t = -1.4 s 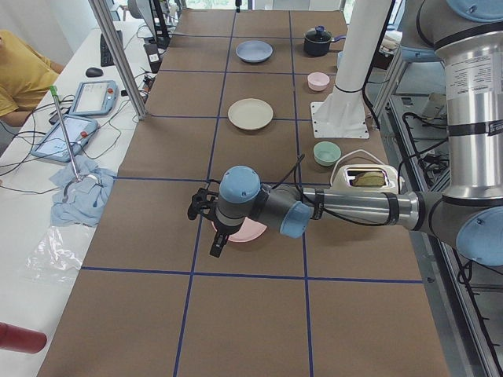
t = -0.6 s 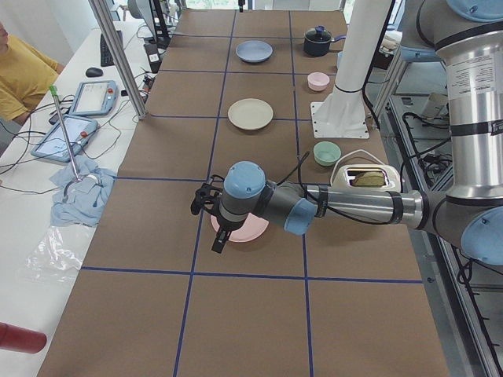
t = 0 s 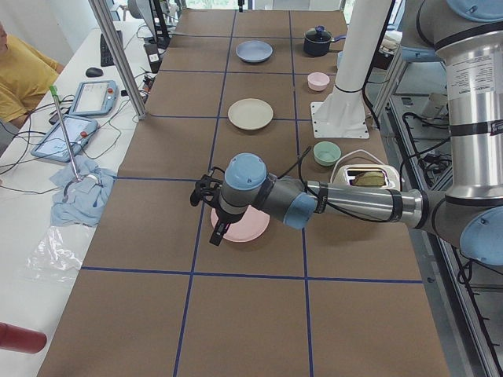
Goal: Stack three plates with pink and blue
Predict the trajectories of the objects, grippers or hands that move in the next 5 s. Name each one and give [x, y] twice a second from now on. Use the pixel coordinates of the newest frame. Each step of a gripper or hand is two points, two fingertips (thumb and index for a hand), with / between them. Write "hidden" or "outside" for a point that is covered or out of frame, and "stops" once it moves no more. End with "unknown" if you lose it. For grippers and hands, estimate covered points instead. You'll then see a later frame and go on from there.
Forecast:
pink plate: [240, 217] [240, 217] [240, 217] [240, 217] [240, 217] [240, 217] [240, 217] [240, 217] [243, 202] [244, 174] [240, 132]
robot's left gripper: [215, 237]/[228, 213] [213, 232]/[227, 208] [206, 231]/[220, 207] [201, 241]/[215, 217] [213, 251]/[225, 229] [224, 252]/[233, 230] [228, 244]/[236, 224] [230, 246]/[236, 230] [233, 236]/[234, 235] [230, 197]/[230, 196] [229, 154]/[229, 153]
robot's right gripper: [240, 10]/[241, 4] [241, 13]/[241, 7] [243, 18]/[244, 12] [246, 26]/[245, 19] stops

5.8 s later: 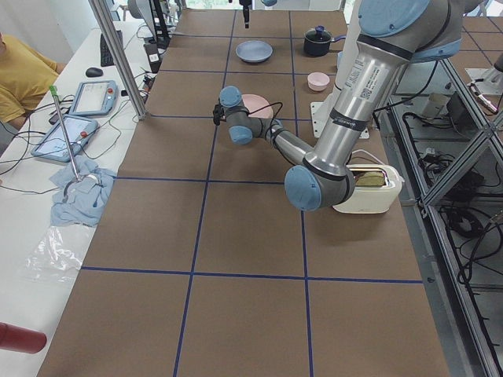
blue plate: [254, 51] [254, 51] [254, 51] [254, 51] [254, 51] [254, 51] [254, 51] [254, 52] [254, 54] [253, 55] [246, 60]
robot's left gripper: [244, 129]/[244, 128] [248, 126]/[248, 126] [248, 125]/[248, 124] [247, 124]/[247, 121] [244, 126]/[246, 112] [243, 123]/[246, 109] [244, 123]/[246, 109] [244, 124]/[246, 110] [243, 124]/[246, 109] [243, 124]/[245, 109] [242, 129]/[244, 115]
robot's right gripper: [246, 27]/[245, 21] [247, 27]/[246, 22] [247, 27]/[246, 22] [247, 27]/[246, 22] [248, 30]/[247, 25] [251, 35]/[250, 29] [249, 39]/[249, 34] [251, 44]/[251, 38] [251, 45]/[251, 43] [252, 44]/[252, 43] [246, 42]/[246, 42]

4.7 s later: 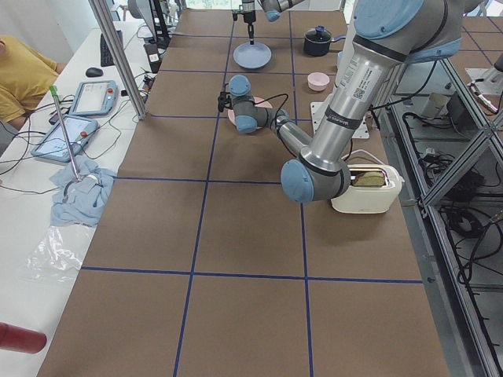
blue plate: [252, 55] [243, 63] [242, 76] [248, 92] [251, 104] [251, 107] stops
hand on the left: outside outside outside outside outside outside outside outside [33, 97]/[36, 104] [43, 75]/[47, 81] [46, 54]/[52, 58]
hand on the right: outside outside outside outside outside outside [10, 43]/[6, 38] [13, 39]/[8, 34] [17, 35]/[11, 30] [38, 53]/[38, 55] [55, 69]/[60, 77]
robot's left gripper: [243, 124]/[245, 110] [241, 135]/[244, 121] [239, 160]/[244, 145] [238, 167]/[244, 152] [238, 168]/[244, 153] [238, 168]/[244, 153] [238, 168]/[244, 153] [230, 178]/[238, 163] [210, 207]/[222, 192] [199, 230]/[213, 212] [198, 235]/[212, 213]
robot's right gripper: [251, 43]/[251, 42] [244, 47]/[245, 47] [248, 75]/[248, 75] [257, 91]/[257, 91] [259, 93]/[259, 93] [259, 94]/[259, 94] [254, 92]/[259, 90] [244, 74]/[251, 70] [245, 48]/[248, 43] [248, 26]/[249, 20] [248, 21]/[248, 15]

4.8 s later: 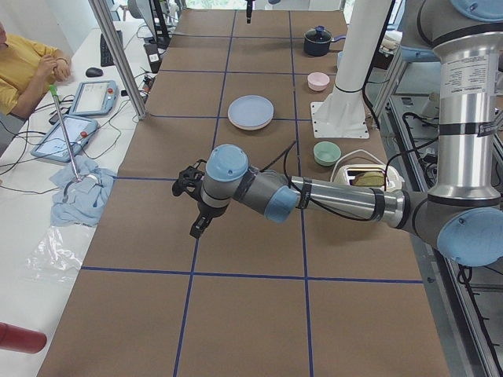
hand on the left: [51, 57]/[57, 61] [37, 48]/[43, 52] [40, 56]/[46, 61] [57, 75]/[60, 82] stops
hand on the right: [56, 69]/[60, 78] [55, 68]/[60, 76] [41, 58]/[42, 61] [17, 41]/[12, 36] [15, 41]/[9, 35] [15, 40]/[9, 35] [15, 39]/[9, 33] [16, 39]/[10, 33] stops
robot's left gripper: [198, 233]/[213, 213] [198, 239]/[213, 215] [201, 248]/[215, 224] [201, 250]/[216, 225] [202, 249]/[216, 224] [201, 248]/[215, 223] [200, 243]/[214, 218] [202, 233]/[215, 209] [211, 241]/[223, 216] stops
robot's right gripper: [248, 22]/[249, 16] [248, 17]/[248, 11] [247, 8]/[247, 1] [247, 5]/outside [246, 5]/outside [246, 5]/outside [247, 5]/outside [247, 5]/outside [247, 6]/outside [247, 8]/[246, 2] [248, 11]/[247, 5]

